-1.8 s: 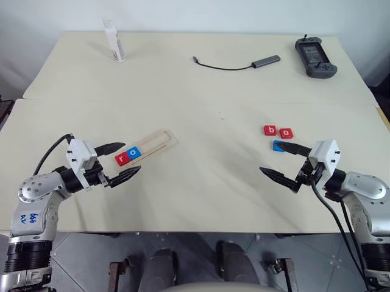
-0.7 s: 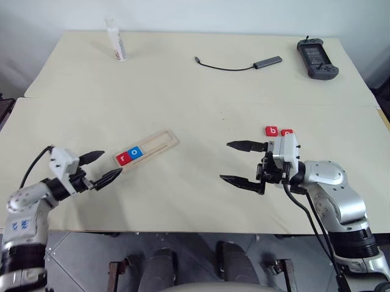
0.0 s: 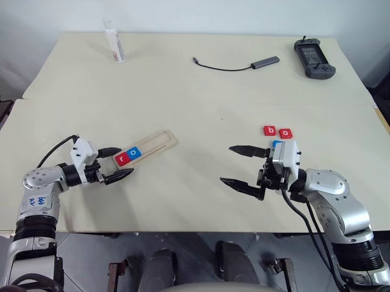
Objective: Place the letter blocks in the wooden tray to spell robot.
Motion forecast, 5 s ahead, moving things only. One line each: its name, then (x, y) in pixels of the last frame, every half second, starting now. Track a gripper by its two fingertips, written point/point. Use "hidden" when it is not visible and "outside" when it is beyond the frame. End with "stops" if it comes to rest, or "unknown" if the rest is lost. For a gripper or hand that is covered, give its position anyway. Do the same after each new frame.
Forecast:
wooden tray: (145, 150) (168, 155) (214, 171) (215, 172) (215, 173) (218, 174) (217, 174) (217, 175) (214, 174) stops
red letter r block: (122, 159) (144, 161) (189, 167) (190, 168) (191, 169) (193, 169) (192, 169) (192, 170) (190, 170) stops
blue letter o block: (133, 153) (156, 156) (202, 168) (203, 169) (203, 170) (206, 170) (205, 171) (205, 171) (203, 171) stops
red letter b block: (269, 130) (278, 133) (278, 133) (277, 132) (275, 131) (277, 132) (276, 132) (276, 131) (269, 131) (282, 142) (278, 173)
red letter o block: (285, 133) (294, 136) (294, 136) (293, 136) (291, 135) (292, 136) (292, 135) stops
blue letter t block: (278, 146) (287, 149) (287, 149) (286, 148) (284, 147) (286, 148) (285, 147) (285, 147) (282, 146) stops
left gripper: (122, 149)/(134, 169) (144, 152)/(152, 173) (192, 158)/(192, 181) (180, 156)/(182, 180) (167, 154)/(173, 179) (158, 150)/(166, 175) (160, 150)/(169, 175) (162, 148)/(172, 173) (163, 146)/(173, 171) (176, 152)/(184, 179) (187, 152)/(192, 181)
right gripper: (229, 148)/(220, 178) (242, 148)/(232, 178) (288, 166)/(271, 191) (296, 149)/(277, 171) (305, 133)/(283, 150) (305, 119)/(280, 130) (292, 123)/(270, 131) (283, 129)/(261, 134) (276, 127)/(261, 131) (289, 140)/(276, 144) (284, 173)/(268, 174)

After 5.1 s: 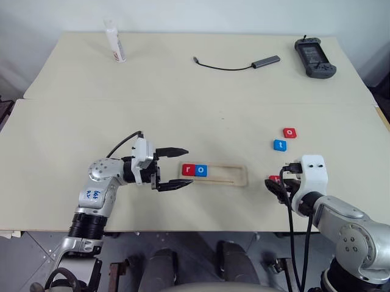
red letter b block: (275, 181) (278, 182) (282, 184) (247, 170) (227, 172) (218, 173) (219, 173) (219, 173) (221, 173) (219, 172) (218, 172)
red letter o block: (289, 133) (293, 134) (296, 136) (295, 136) (296, 136) (295, 136) (296, 136) (297, 136) (300, 138) (297, 137) (295, 136)
blue letter t block: (280, 145) (283, 147) (286, 148) hidden hidden (285, 148) (286, 148) (287, 148) (289, 150) (286, 148) (285, 148)
left gripper: (189, 151)/(194, 181) (186, 156)/(190, 186) (183, 161)/(186, 192) (178, 160)/(182, 191) (177, 160)/(183, 190) (177, 158)/(184, 187) (178, 156)/(186, 186) (180, 156)/(187, 185) (177, 156)/(184, 185) (175, 152)/(182, 180) (175, 151)/(182, 178)
right gripper: (281, 180)/(265, 181) (280, 177)/(271, 186) (279, 174)/(278, 191) (245, 162)/(244, 177) (224, 164)/(223, 183) (227, 162)/(225, 182) (224, 173)/(222, 183) (217, 176)/(216, 179) (252, 165)/(246, 177) (325, 171)/(301, 185) (323, 143)/(298, 154)

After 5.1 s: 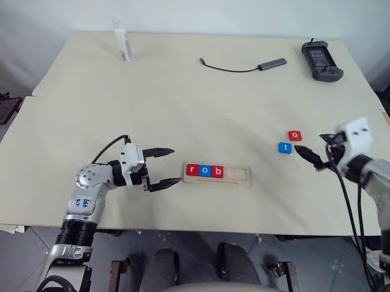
red letter o block: (295, 136) (297, 136) (296, 136) (298, 141) (295, 169) (286, 179) (286, 178) (270, 177) (250, 174) (233, 172) (232, 174)
left gripper: (175, 151)/(182, 178) (177, 155)/(185, 182) (178, 153)/(186, 181) (180, 151)/(188, 180) (181, 154)/(188, 182) (183, 154)/(190, 182) (180, 154)/(185, 182) stops
right gripper: (319, 136)/(294, 146) (308, 139)/(285, 147) (313, 128)/(290, 132) (303, 137)/(291, 140) (299, 169)/(288, 169) (291, 175)/(268, 176) (298, 161)/(288, 185) (277, 163)/(272, 183) (253, 165)/(250, 181) (234, 165)/(232, 179) (235, 169)/(233, 186)

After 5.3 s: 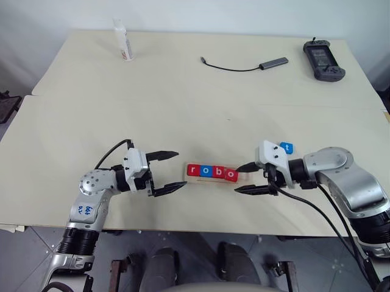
blue letter t block: (286, 148) (287, 148) (291, 150) (290, 149) (287, 148) (290, 145) (295, 140) (296, 140) hidden (272, 138) (259, 147)
right gripper: (235, 170)/(234, 190) (232, 177)/(231, 182) (261, 167)/(255, 178) (314, 168)/(296, 184) (314, 159)/(290, 168) (293, 146)/(268, 148) (296, 147)/(272, 146) (302, 142)/(282, 141) (294, 134)/(280, 133) (281, 126)/(275, 126) (282, 133)/(267, 134)

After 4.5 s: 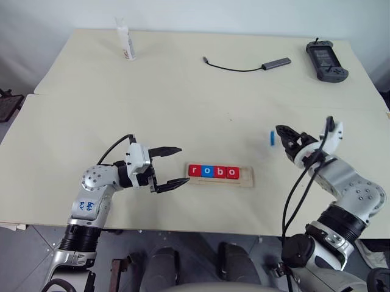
blue letter t block: (272, 138) (258, 148) (253, 153) (260, 152) (263, 152) (262, 152) (260, 150) (255, 150) (265, 152) (275, 153) (269, 151)
right gripper: (282, 127)/(276, 127) (282, 133)/(266, 135) (267, 134)/(246, 145) (283, 140)/(262, 149) (280, 142)/(261, 156) (271, 143)/(258, 163) (265, 136)/(258, 157) (259, 146)/(255, 156) (272, 150)/(262, 157) (284, 155)/(267, 159) (275, 142)/(265, 160)

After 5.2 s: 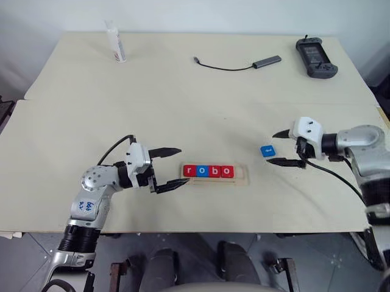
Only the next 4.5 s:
blue letter t block: (268, 151) (271, 152) (279, 152) (288, 163) hidden (283, 176) (282, 175) (283, 176) (261, 165) (247, 175)
left gripper: (182, 150)/(190, 179) (179, 150)/(188, 179) (180, 148)/(189, 177) (183, 152)/(192, 181) (190, 160)/(194, 192) (190, 158)/(195, 189) (186, 160)/(190, 191) stops
right gripper: (272, 136)/(266, 161) (265, 146)/(263, 158) (274, 147)/(271, 158) (286, 156)/(278, 160) (282, 171)/(273, 172) (305, 158)/(281, 169) (295, 159)/(291, 182) (282, 161)/(283, 182) (264, 158)/(264, 172) (250, 169)/(250, 182)

